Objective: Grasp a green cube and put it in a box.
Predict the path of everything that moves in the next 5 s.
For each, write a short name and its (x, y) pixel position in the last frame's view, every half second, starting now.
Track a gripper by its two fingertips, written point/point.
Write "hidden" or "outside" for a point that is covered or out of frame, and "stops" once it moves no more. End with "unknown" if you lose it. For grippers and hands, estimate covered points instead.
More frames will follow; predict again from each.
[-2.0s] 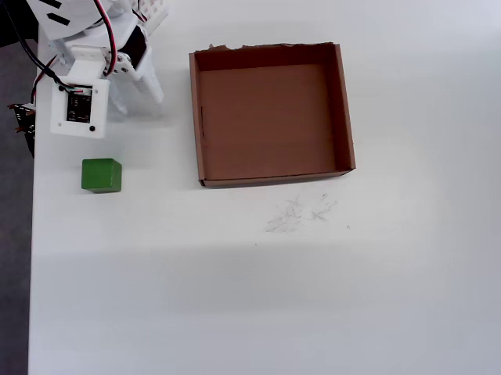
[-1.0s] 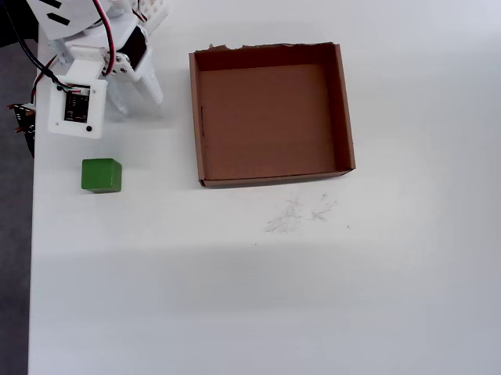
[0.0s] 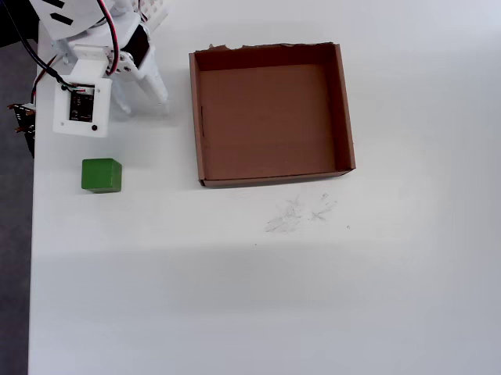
green cube: (101, 175) (101, 175) (101, 175) (101, 175) (101, 175) (101, 175) (101, 175) (103, 179) (153, 160) (202, 141) (259, 120)
gripper: (122, 104)/(137, 105) (118, 108)/(134, 110) (86, 129)/(108, 130) (66, 164)/(93, 164) (72, 190)/(99, 190) (80, 194)/(103, 194) (83, 196)/(100, 196) (89, 202)/(99, 202) (91, 192)/(101, 193) (155, 173)/(165, 174) (244, 132)/(254, 131)

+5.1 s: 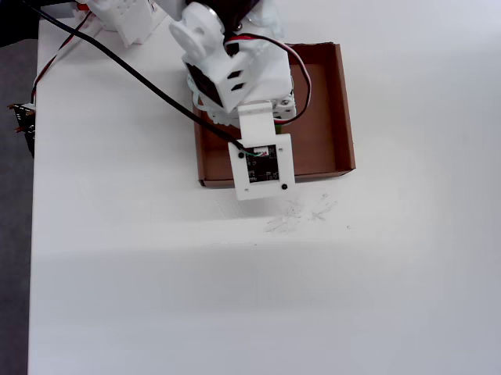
gripper: (249, 130)/(259, 129) (250, 123)/(266, 121) (235, 130)/(262, 129) (146, 134)/(155, 133) (117, 117)/(124, 117) (112, 107)/(119, 107) (112, 106)/(125, 106) stops

